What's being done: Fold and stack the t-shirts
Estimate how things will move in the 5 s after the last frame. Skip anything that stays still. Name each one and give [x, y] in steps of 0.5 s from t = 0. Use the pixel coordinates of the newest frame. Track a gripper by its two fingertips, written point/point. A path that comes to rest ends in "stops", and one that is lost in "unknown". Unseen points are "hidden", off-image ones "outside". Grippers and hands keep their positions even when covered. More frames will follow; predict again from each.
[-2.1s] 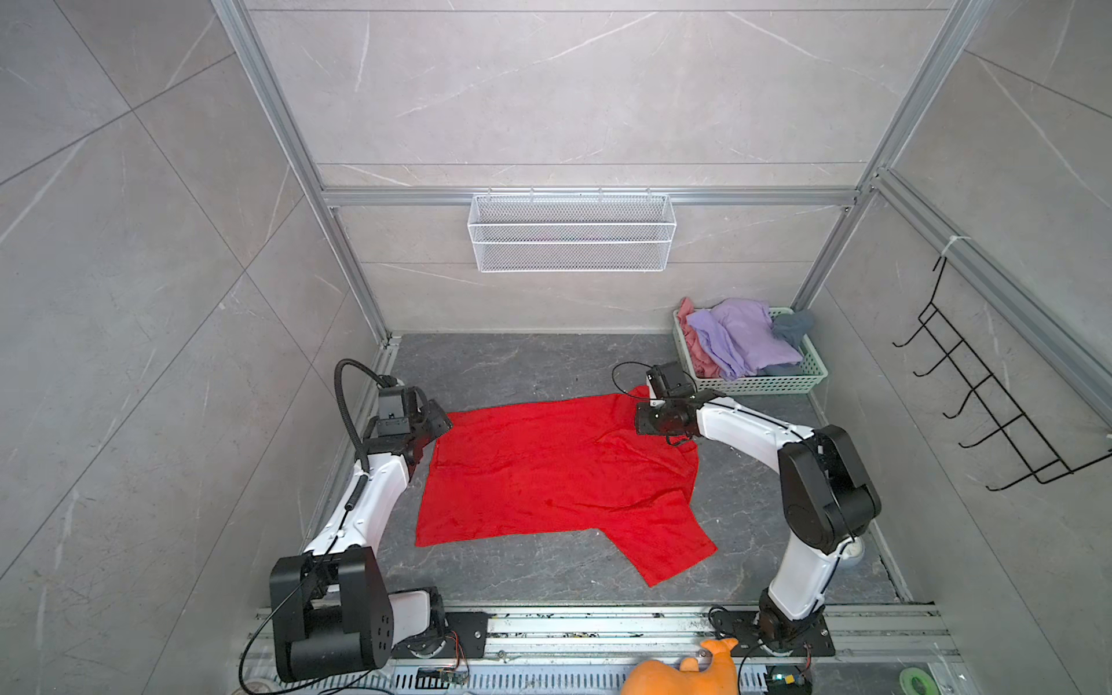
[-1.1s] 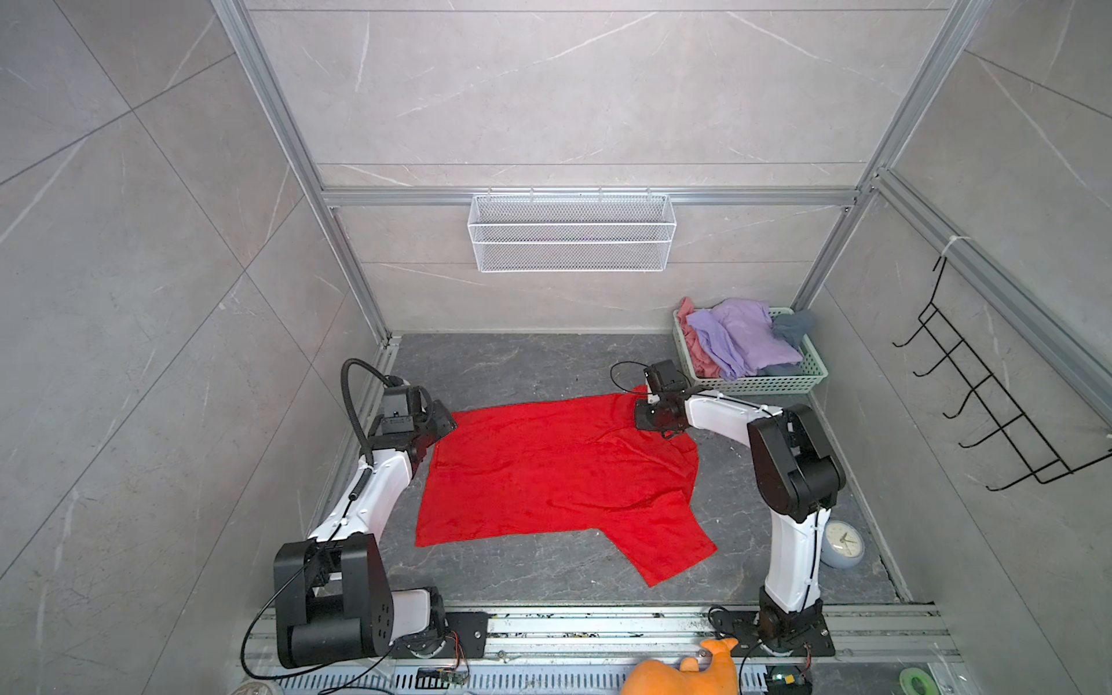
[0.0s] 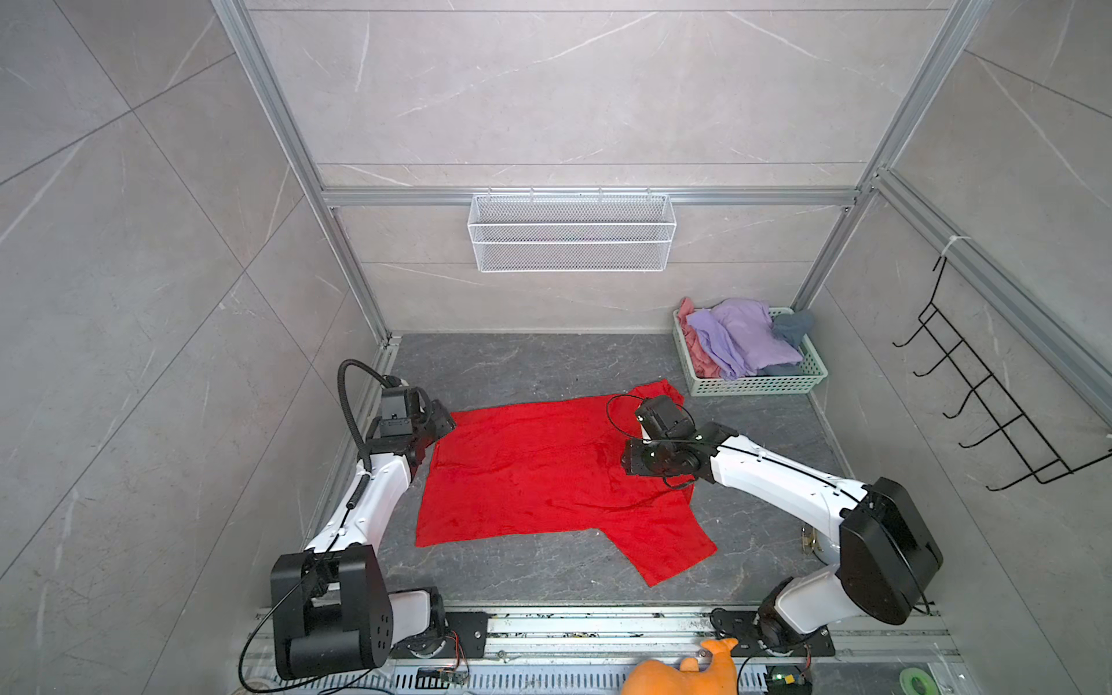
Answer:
left gripper: [453, 422]/[445, 433] [472, 428]/[461, 439] [486, 427]/[475, 439] [473, 420]/[463, 430] [463, 414]/[454, 425] [464, 412]/[455, 424] [466, 400]/[457, 410] [459, 382]/[450, 393] [450, 382]/[441, 393] [465, 397]/[454, 408] [474, 413]/[462, 425]
right gripper: [624, 452]/[625, 471] [618, 415]/[619, 433] [625, 399]/[627, 415] [638, 387]/[639, 401] [649, 381]/[650, 393] [650, 381]/[651, 393] [646, 379]/[652, 391] [648, 371]/[654, 383] [653, 372]/[659, 384] [646, 379]/[653, 392] [632, 387]/[640, 400]

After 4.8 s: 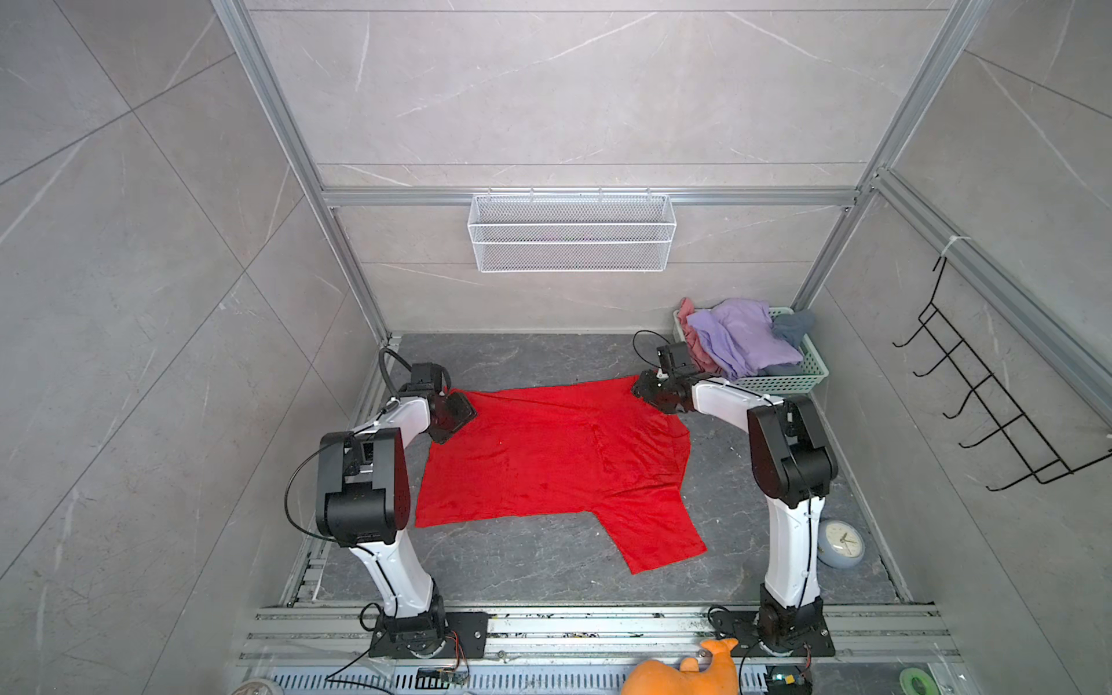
red t-shirt: [566, 460] [566, 460] [566, 460] [566, 460] [566, 460] [565, 452] [556, 419] stops
left gripper: [476, 410]/[464, 422] [470, 415]/[458, 427] [458, 413]/[448, 425] [448, 419]/[440, 429] [470, 408]/[458, 418] [479, 398]/[467, 411] [467, 367]/[455, 379] [460, 365]/[448, 377] [426, 441]/[414, 457] [428, 445]/[416, 461] [430, 449]/[419, 464]
right gripper: [632, 387]/[641, 400] [631, 387]/[639, 399] [630, 385]/[639, 398] [629, 384]/[638, 396] [629, 384]/[638, 396] [626, 377]/[635, 389] [612, 351]/[622, 363] [624, 356]/[632, 368] [657, 417]/[662, 434] [657, 451]/[663, 467] [658, 485]/[665, 500]

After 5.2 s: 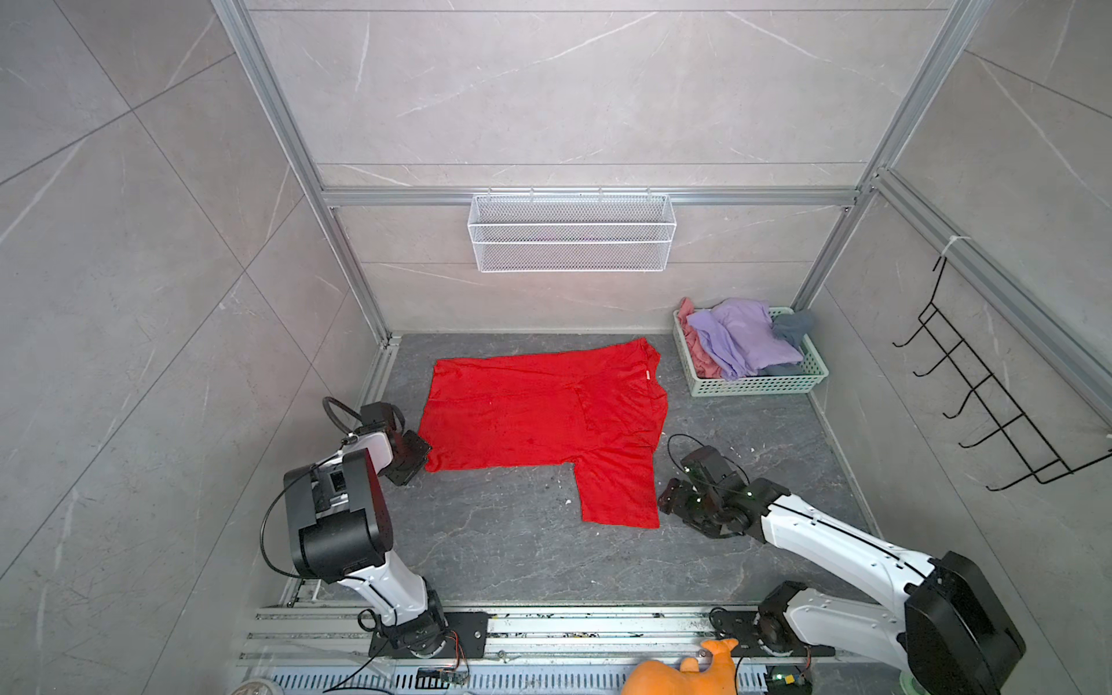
red t-shirt: [556, 419] [557, 419] [558, 419] [554, 415] [548, 409] [547, 400] [553, 394] stops
left gripper: [431, 450]/[420, 466] [433, 451]/[424, 465] [436, 452]/[428, 464] [436, 444]/[429, 457] [436, 435]/[429, 448] [434, 415]/[427, 429] [434, 403]/[427, 417] [433, 400]/[426, 414] [432, 393]/[424, 407] stops
right gripper: [659, 499]/[665, 513] [645, 503]/[653, 517] [632, 508]/[640, 522] [619, 474]/[627, 487] [606, 429]/[614, 442] [609, 382]/[618, 394] [617, 353]/[625, 365] [617, 341]/[627, 353] [615, 339]/[625, 351] [618, 344]/[628, 356] [621, 368]/[632, 381]

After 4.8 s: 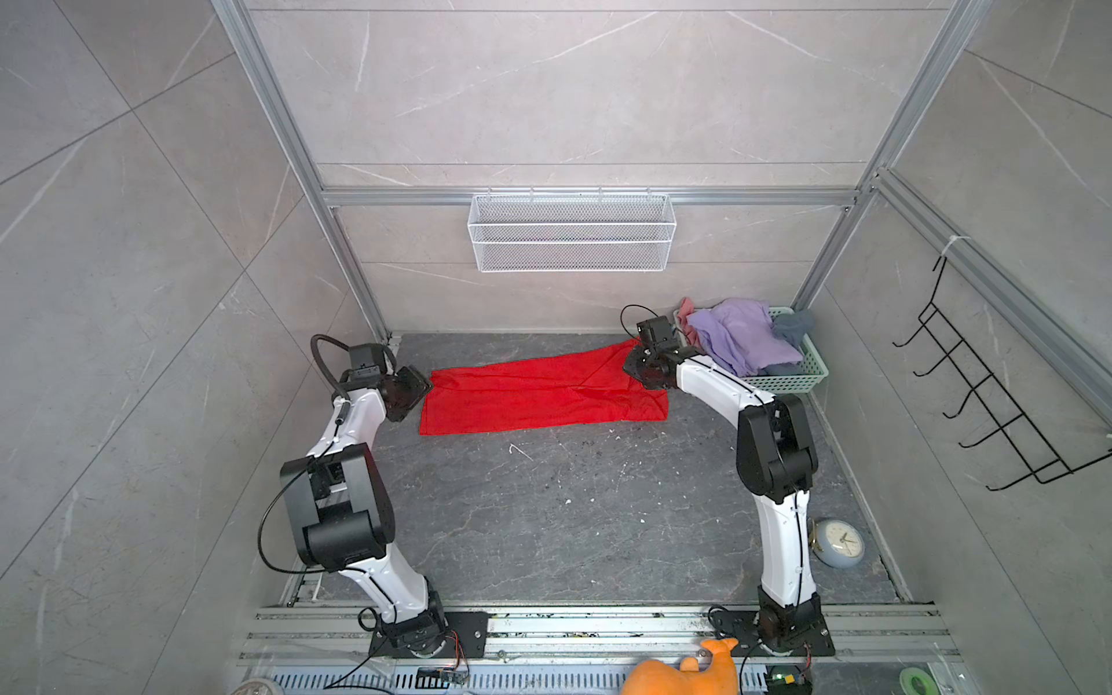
red t-shirt: [551, 389] [551, 389] [551, 389] [551, 389] [549, 389] [549, 389] [549, 390] [549, 392] [557, 414] [570, 444] [572, 448]
left gripper: [431, 384]/[420, 398] [443, 394]/[431, 410] [464, 389]/[452, 405] [467, 389]/[455, 403] [469, 389]/[457, 403] [470, 371]/[458, 385] [486, 369]/[474, 382] [485, 383]/[473, 395] [532, 438]/[520, 450] [567, 474]/[551, 484] [575, 448]/[560, 458]
right gripper: [624, 365]/[634, 377] [615, 375]/[627, 387] [613, 376]/[625, 388] [605, 364]/[617, 376] [585, 353]/[597, 364] [590, 362]/[602, 374] [598, 375]/[610, 385] [599, 364]/[611, 376] [586, 345]/[597, 357] [572, 336]/[582, 348] [577, 343]/[588, 355]

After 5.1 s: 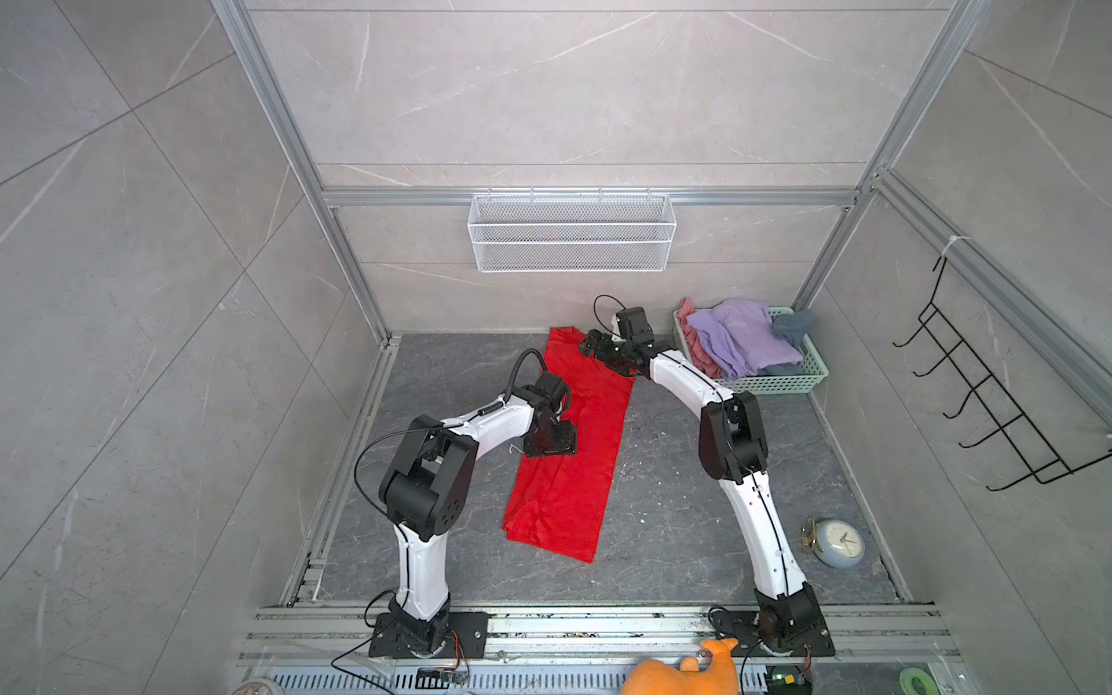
red t-shirt: [572, 448] [572, 446] [580, 445] [579, 445] [569, 446] [563, 447] [563, 447] [563, 447] [564, 435] [564, 420] [563, 404]
left gripper: [575, 443]/[561, 453] [579, 446]/[565, 456] [586, 449]/[572, 459] [582, 453]/[568, 463] [570, 458]/[557, 468] [557, 467]/[546, 479] [532, 518]/[522, 529] [525, 535]/[516, 546] [530, 504]/[522, 514] [537, 463]/[529, 473] [533, 413]/[525, 423]
right gripper: [579, 344]/[589, 356] [565, 350]/[575, 361] [554, 351]/[565, 362] [564, 355]/[574, 368] [585, 364]/[594, 378] [602, 406]/[609, 420] [599, 500]/[606, 514] [589, 533]/[598, 545] [583, 507]/[591, 518] [579, 470]/[585, 482] [587, 424]/[594, 436]

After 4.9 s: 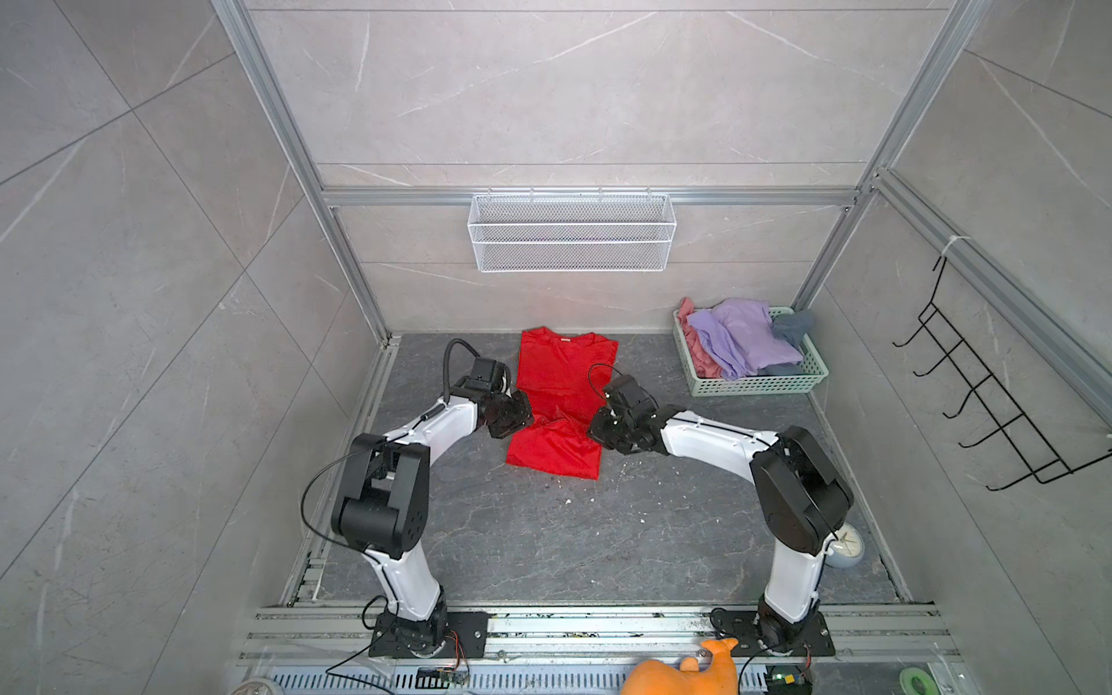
red t-shirt: [563, 405] [562, 398] [561, 396] [562, 396] [563, 395] [563, 394] [554, 408] [554, 441] [556, 427] [556, 418] [555, 409]
left gripper: [533, 415]/[525, 426] [531, 395]/[523, 405] [524, 379]/[512, 393] [519, 399]/[506, 414] [515, 438]/[504, 452] [513, 445]/[505, 457] [511, 464]/[504, 474] [523, 492]/[514, 502] [523, 427]/[516, 438] [524, 394]/[516, 405] [522, 373]/[512, 386]
right gripper: [587, 427]/[594, 440] [589, 401]/[596, 414] [596, 388]/[607, 401] [595, 408]/[606, 422] [588, 443]/[599, 457] [586, 451]/[595, 462] [592, 459]/[599, 471] [598, 488]/[606, 499] [577, 426]/[586, 436] [585, 398]/[594, 410] [590, 378]/[601, 391]

